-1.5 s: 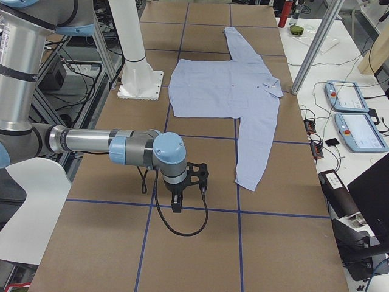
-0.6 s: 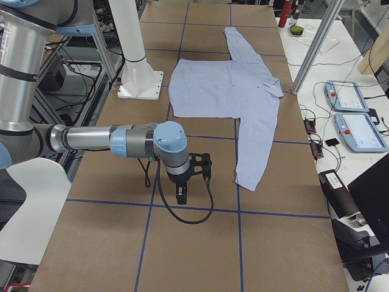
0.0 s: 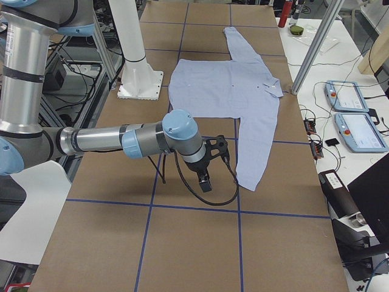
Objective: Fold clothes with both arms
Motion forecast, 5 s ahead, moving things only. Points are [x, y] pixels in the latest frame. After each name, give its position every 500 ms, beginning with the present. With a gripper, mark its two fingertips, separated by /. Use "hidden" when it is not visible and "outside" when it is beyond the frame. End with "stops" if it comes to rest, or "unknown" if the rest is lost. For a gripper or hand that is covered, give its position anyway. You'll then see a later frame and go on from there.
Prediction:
robot's right gripper: [204, 167]/[209, 188] [215, 160]/[219, 181] [231, 165]/[233, 185] [242, 171]/[243, 189] [240, 170]/[240, 185] [238, 175]/[238, 187] [239, 175]/[239, 185] [240, 177]/[240, 184] [241, 178]/[241, 178] [253, 154]/[253, 154] [266, 105]/[266, 105]

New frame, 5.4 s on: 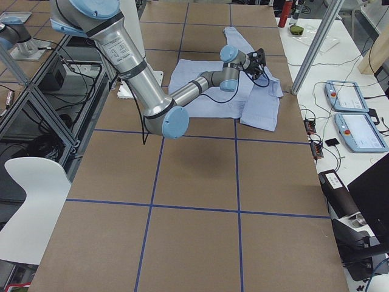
robot's left gripper: outside outside outside outside outside outside outside [229, 5]/[224, 10] [227, 17]/[224, 21] [227, 27]/[226, 29] [226, 30]/[225, 33]
robot's right gripper: [262, 74]/[262, 74] [250, 62]/[250, 62] [243, 61]/[243, 61] [241, 58]/[241, 58] [246, 52]/[244, 60] [258, 69]/[258, 79] [263, 94]/[267, 108] [257, 108]/[263, 123] [254, 110]/[259, 125] stops

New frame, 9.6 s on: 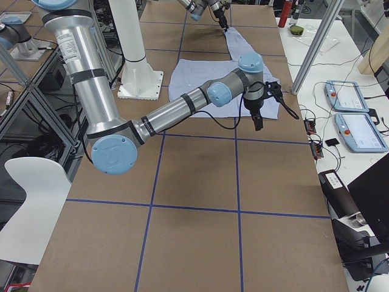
robot's left gripper: [228, 29]/[226, 32] [228, 30]/[226, 32] [227, 31]/[227, 32] [227, 32]/[227, 32] [231, 30]/[230, 30] [240, 29]/[240, 29] [245, 47]/[245, 47] [241, 62]/[241, 62] [236, 73]/[235, 73] [230, 78]/[229, 81] [225, 62]/[220, 68]
robot's right gripper: [252, 114]/[258, 129] [252, 114]/[258, 129] [252, 113]/[258, 129] [252, 113]/[258, 128] [252, 113]/[258, 128] [252, 114]/[258, 129] [252, 114]/[258, 129] [252, 114]/[257, 129] [252, 114]/[257, 129] [252, 112]/[257, 127] [244, 93]/[246, 109]

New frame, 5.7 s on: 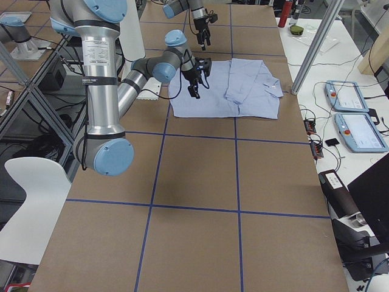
robot's left gripper: [210, 46]/[205, 51] [193, 52]/[190, 57] [183, 56]/[180, 61] [182, 58]/[180, 63] [181, 60]/[180, 64] [182, 60]/[181, 64] stops
robot's right gripper: [202, 84]/[200, 98] [186, 89]/[182, 102] [185, 89]/[181, 102] [185, 89]/[181, 101] [185, 89]/[181, 101] [185, 88]/[181, 101] [185, 89]/[181, 101] [185, 88]/[181, 101] [185, 89]/[181, 101] [183, 91]/[180, 104] [183, 103]/[180, 116]

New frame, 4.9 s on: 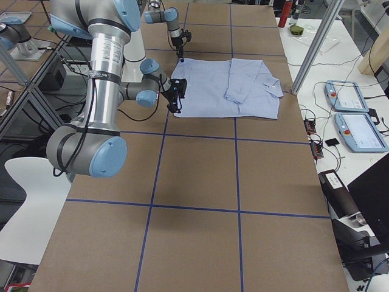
light blue long-sleeved shirt: [224, 89] [224, 89] [224, 88] [224, 88] [224, 88] [224, 88] [222, 86] [217, 82] [212, 78] [218, 82] [224, 86]
robot's left gripper: [183, 62]/[183, 62] [183, 61]/[183, 61] [184, 61]/[184, 61] [185, 60]/[185, 61] [185, 60]/[185, 60] [185, 59]/[185, 59] [185, 59]/[185, 59] [184, 56]/[184, 56] [178, 29]/[178, 30] [191, 31]/[191, 31] [213, 40]/[213, 40]
robot's right gripper: [183, 99]/[180, 113] [182, 109]/[178, 120] [182, 109]/[178, 119] [181, 109]/[178, 117] [179, 110]/[177, 118] [178, 111]/[175, 118] [177, 114]/[177, 115] [178, 106]/[178, 106] [172, 83]/[172, 83] [187, 75]/[187, 75] [218, 82]/[218, 83]

